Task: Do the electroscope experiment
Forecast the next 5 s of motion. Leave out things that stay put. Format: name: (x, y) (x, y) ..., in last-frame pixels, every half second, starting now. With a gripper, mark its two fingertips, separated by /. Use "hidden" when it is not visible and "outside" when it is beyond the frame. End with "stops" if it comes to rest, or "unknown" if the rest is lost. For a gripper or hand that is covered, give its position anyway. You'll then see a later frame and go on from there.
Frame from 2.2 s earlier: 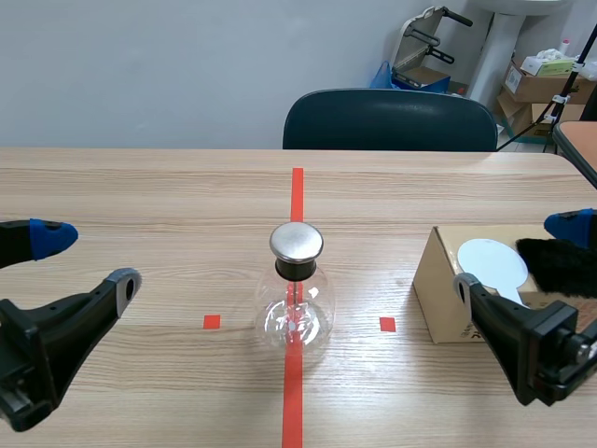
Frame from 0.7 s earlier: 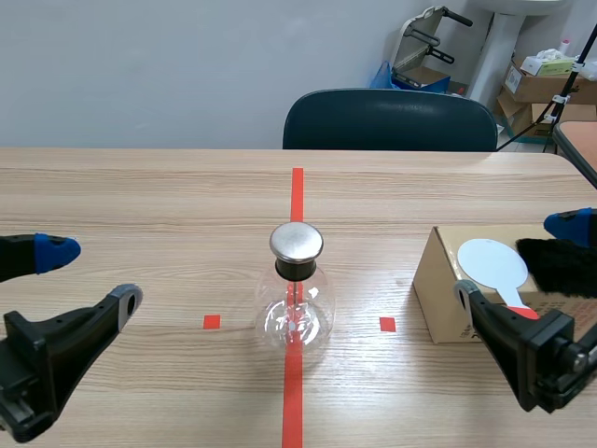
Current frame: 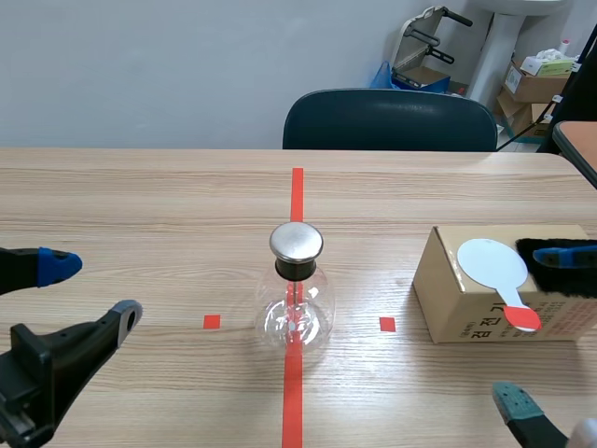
robot's left gripper: (85, 267)/(135, 302) (120, 267)/(154, 322) (149, 290)/(173, 359) (179, 319)/(200, 399) (185, 323)/(207, 406) stops
robot's right gripper: (499, 393)/(540, 270) (517, 444)/(558, 353) (510, 381)/(555, 301) (493, 355)/(531, 279) (488, 353)/(524, 278) (488, 353)/(524, 278) (488, 353)/(524, 278) (497, 335)/(514, 299) (506, 315)/(506, 313) stops

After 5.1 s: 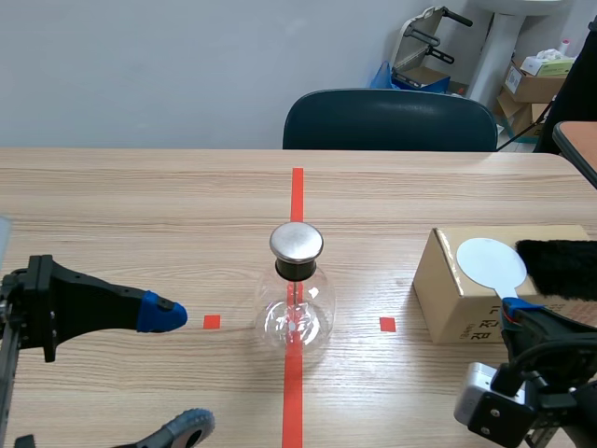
white plastic paddle with red-tipped handle: (497, 275) (497, 275) (497, 275) (497, 275) (497, 275) (497, 275) (500, 240) (504, 182) (421, 186) (415, 213) (416, 220)
robot's left gripper: (185, 325)/(207, 407) (185, 325)/(207, 407) (185, 325)/(207, 407) (185, 325)/(207, 407) (185, 325)/(207, 407) (181, 318)/(203, 385) (178, 316)/(184, 329) (167, 317)/(172, 325) (183, 327)/(183, 327) (189, 331)/(189, 331) (204, 333)/(204, 333)
robot's right gripper: (506, 315)/(506, 313) (506, 315)/(506, 313) (506, 315)/(506, 313) (506, 315)/(506, 313) (506, 315)/(506, 313) (506, 315)/(506, 313) (515, 298)/(515, 297) (513, 220)/(514, 219) (426, 222)/(426, 220) (417, 263)/(417, 262) (420, 264)/(420, 263)

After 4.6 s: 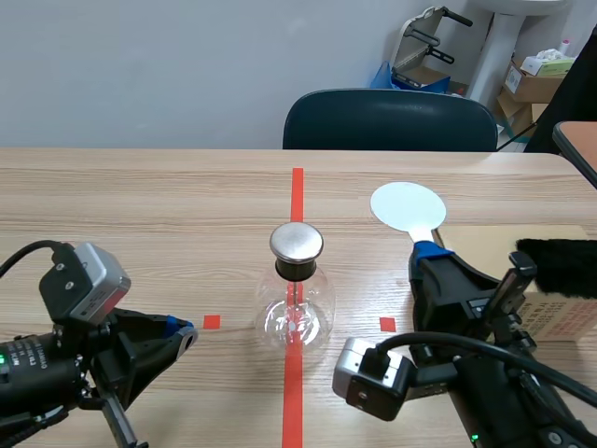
white plastic paddle with red-tipped handle: (414, 218) (417, 220) (420, 222) (422, 224) (422, 224) (422, 224) (424, 225) (424, 225) (424, 225) (407, 227) (386, 229)
robot's left gripper: (193, 332)/(193, 332) (207, 333)/(207, 333) (217, 341)/(217, 341) (224, 337)/(224, 337) stops
robot's right gripper: (419, 259)/(419, 257) (421, 264)/(421, 263) (426, 263)/(427, 262) (426, 263)/(427, 262) (426, 263)/(427, 262) (426, 263)/(427, 262) (428, 263)/(428, 262) (430, 263)/(430, 262) (430, 263)/(430, 262) (430, 263)/(430, 262) (417, 266)/(418, 265)

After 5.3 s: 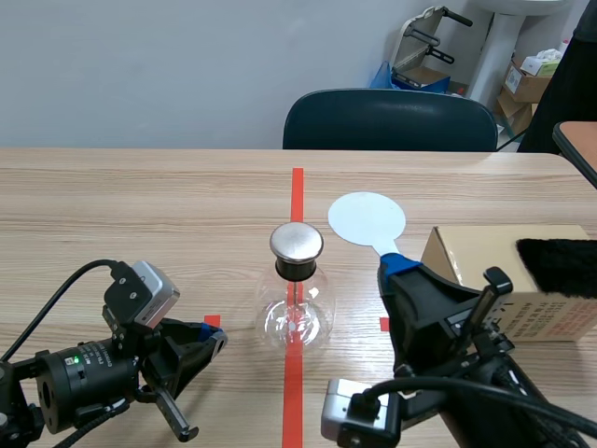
white plastic paddle with red-tipped handle: (373, 231) (321, 251) (312, 256) (350, 240) (437, 222) (479, 217) (447, 225) (393, 236) (339, 248) (347, 243) (402, 225)
robot's right gripper: (389, 272)/(390, 271) (338, 296)/(338, 295) (335, 298)/(335, 297) (351, 288)/(351, 287) (439, 258)/(439, 257) (494, 255)/(494, 254) (435, 258)/(435, 257) (358, 284)/(358, 283) (340, 295)/(340, 294) (340, 295)/(341, 294) (402, 266)/(402, 265)

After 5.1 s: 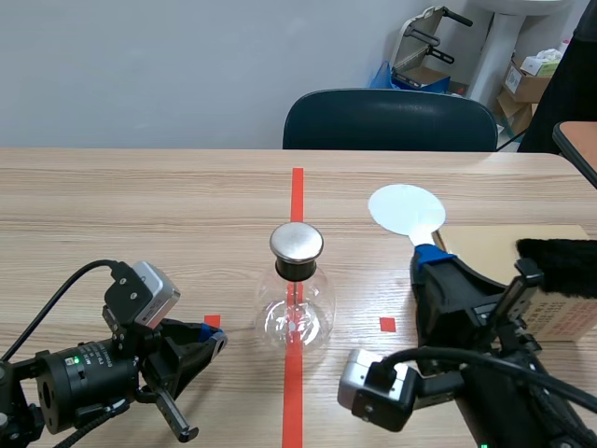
white plastic paddle with red-tipped handle: (413, 221) (457, 217) (457, 217) (454, 217) (468, 229) (535, 256) (575, 266) (582, 286) (562, 290) (577, 287) (588, 286)
robot's left gripper: (223, 337)/(223, 337) (223, 337)/(223, 337) (223, 337)/(223, 337) (223, 337)/(223, 337) (223, 337)/(223, 337) (222, 343)/(222, 343) (222, 343)/(222, 343) (230, 349)/(230, 349) (215, 386)/(215, 386) (233, 386)/(233, 386) (202, 334)/(202, 334)
robot's right gripper: (417, 262)/(417, 261) (459, 256)/(460, 255) (459, 256)/(460, 255) (455, 256)/(456, 255) (456, 256)/(456, 255) (541, 297)/(542, 296) outside outside (583, 333)/(584, 332) (594, 329)/(594, 328) outside

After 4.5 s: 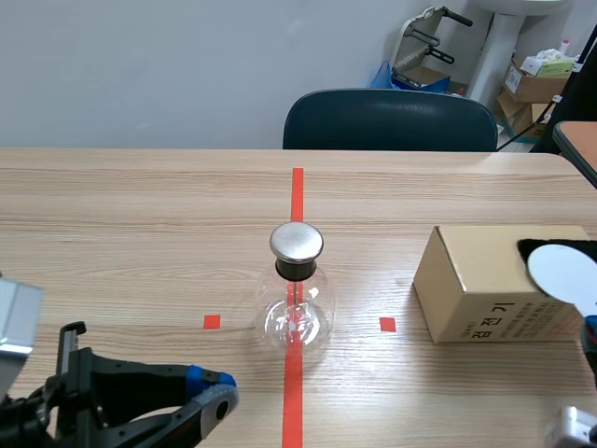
white plastic paddle with red-tipped handle: (577, 287) (588, 286) (595, 287) (595, 291) (595, 290) (595, 289) (583, 290) (595, 290) (586, 289) (571, 289) (560, 290)
robot's left gripper: (233, 386)/(233, 386) (202, 334)/(202, 334) (206, 352)/(211, 359) (225, 440)/outside (226, 440)/outside (219, 392)/outside (219, 392)/outside (220, 400)/outside (216, 373)/outside (216, 346)/(254, 417) (212, 321)/(248, 390)
robot's right gripper: (594, 329)/(594, 328) outside outside (589, 335)/(590, 334) outside outside (594, 334)/(595, 333) (574, 336)/(575, 335) outside outside (575, 336)/(576, 335)

